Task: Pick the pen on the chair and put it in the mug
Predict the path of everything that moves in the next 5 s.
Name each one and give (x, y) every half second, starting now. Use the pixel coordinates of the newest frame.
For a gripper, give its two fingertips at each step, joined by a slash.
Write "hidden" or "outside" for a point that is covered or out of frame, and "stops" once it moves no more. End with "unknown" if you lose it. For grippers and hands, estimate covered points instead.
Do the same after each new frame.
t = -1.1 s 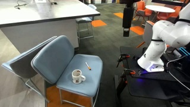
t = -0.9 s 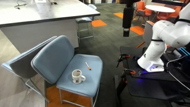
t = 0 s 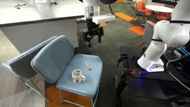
gripper: (99, 42)/(90, 47) (96, 51)/(87, 55) (93, 58)/(85, 61) (93, 64)/(86, 66) (90, 63)/(84, 65) (91, 67)/(85, 69) (93, 70)/(86, 73) (93, 69)/(86, 72) (93, 67)/(87, 70) (91, 70)/(88, 71) (89, 71)/(89, 72)

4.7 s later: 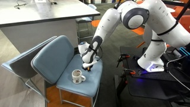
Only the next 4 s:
white pen with orange cap: (88, 66) (88, 68) (88, 68) (85, 69) (83, 71) (81, 72) (79, 71) (78, 73) (76, 74)
gripper: (90, 70)/(88, 71) (89, 72)/(88, 72) (89, 72)/(88, 72) (86, 71)/(85, 72) (85, 74)/(84, 74) (84, 77)/(82, 77) (81, 74)/(80, 74) (80, 74)/(74, 75) (80, 76)/(70, 78)

